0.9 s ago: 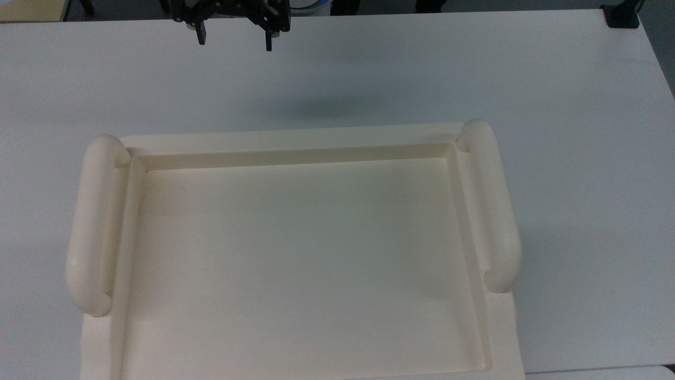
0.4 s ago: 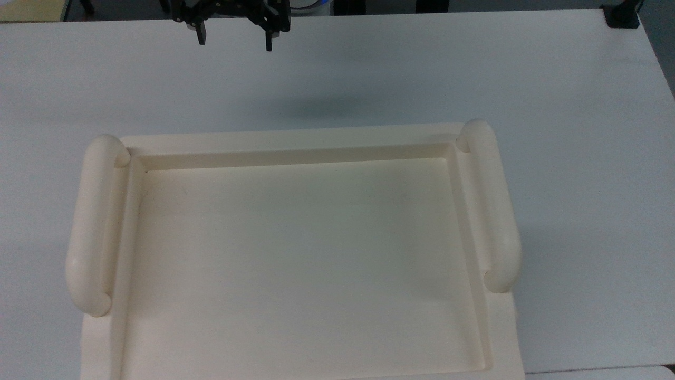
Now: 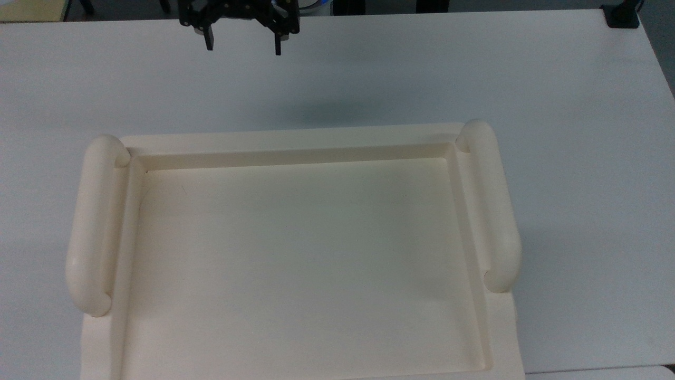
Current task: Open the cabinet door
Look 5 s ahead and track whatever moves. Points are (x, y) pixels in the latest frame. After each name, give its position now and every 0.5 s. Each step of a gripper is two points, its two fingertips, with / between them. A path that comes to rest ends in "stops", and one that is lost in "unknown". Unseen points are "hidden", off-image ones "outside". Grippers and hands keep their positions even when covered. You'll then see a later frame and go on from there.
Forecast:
cream plastic cabinet door: hidden hidden hidden hidden hidden hidden hidden (285, 145) (272, 132) (249, 113) (230, 102)
gripper: (217, 48)/(278, 52) (282, 84)/(348, 82) (325, 127)/(396, 124) (352, 146)/(423, 141) (369, 165)/(426, 161) (380, 171)/(413, 169) (393, 171)/(403, 171) (380, 134)/(391, 133) (307, 59)/(363, 62) outside (297, 2)/(370, 0)

